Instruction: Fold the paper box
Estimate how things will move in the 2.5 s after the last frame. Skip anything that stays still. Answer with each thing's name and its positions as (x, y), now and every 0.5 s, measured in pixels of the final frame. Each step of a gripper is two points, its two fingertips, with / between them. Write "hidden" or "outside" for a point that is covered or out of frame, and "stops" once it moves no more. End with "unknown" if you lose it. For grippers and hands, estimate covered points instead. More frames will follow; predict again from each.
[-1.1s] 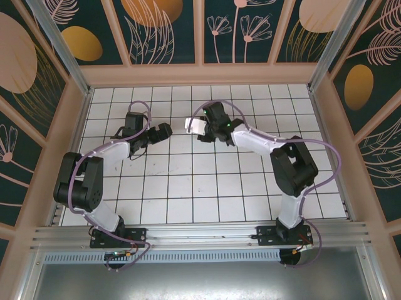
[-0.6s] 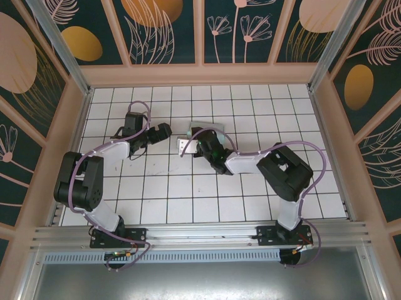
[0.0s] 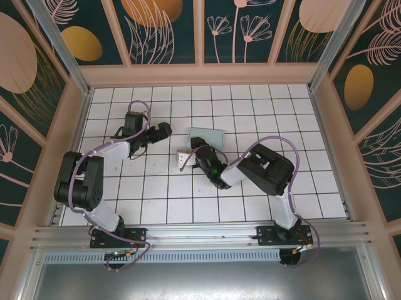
robot's left gripper: (152, 137)/(168, 130) (152, 137)/(168, 130) (147, 133)/(164, 128) (114, 133)/(137, 130) (107, 139)/(129, 135) (106, 138)/(129, 134)
robot's right gripper: (191, 148)/(192, 139) (188, 155)/(191, 136) (190, 142)/(201, 122) (253, 125)/(275, 121) (270, 139)/(290, 140) (268, 136)/(289, 137)

